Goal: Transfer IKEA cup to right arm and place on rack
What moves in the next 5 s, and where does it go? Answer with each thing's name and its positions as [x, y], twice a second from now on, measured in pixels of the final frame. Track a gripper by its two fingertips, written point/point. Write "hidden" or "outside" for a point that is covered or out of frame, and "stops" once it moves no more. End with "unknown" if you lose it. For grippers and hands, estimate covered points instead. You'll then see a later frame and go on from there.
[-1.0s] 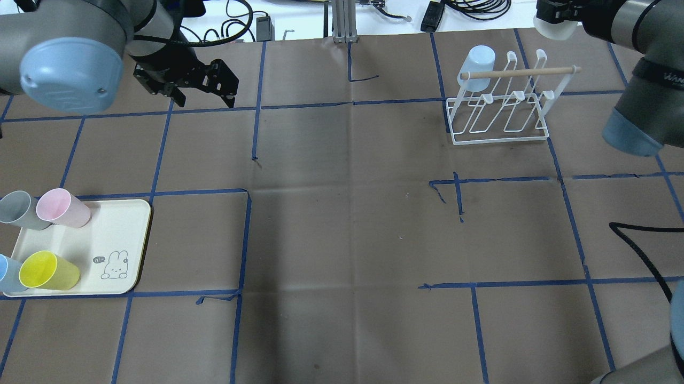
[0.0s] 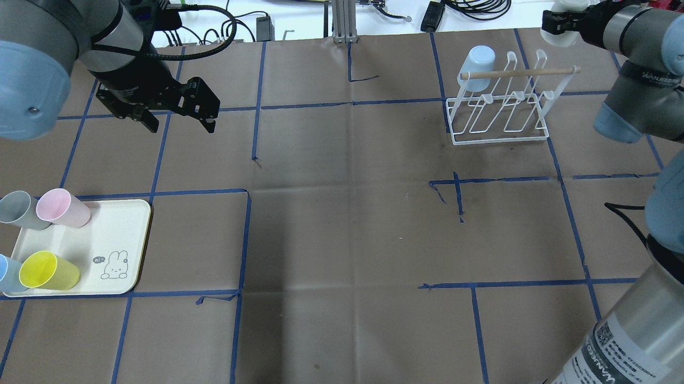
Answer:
white cup: [562, 21] [557, 29] [546, 46] [533, 65] [530, 67] [529, 67] [529, 67] hidden hidden hidden hidden
robot's right gripper: [546, 14]/[573, 9] [539, 23]/[565, 18] [533, 35]/[559, 31] [528, 40]/[564, 37] [531, 30]/[568, 29] [531, 44]/[571, 46] [495, 87]/[542, 92] [450, 141]/[506, 148] [441, 159]/[499, 165] [447, 178]/[507, 185] [447, 184]/[506, 191]

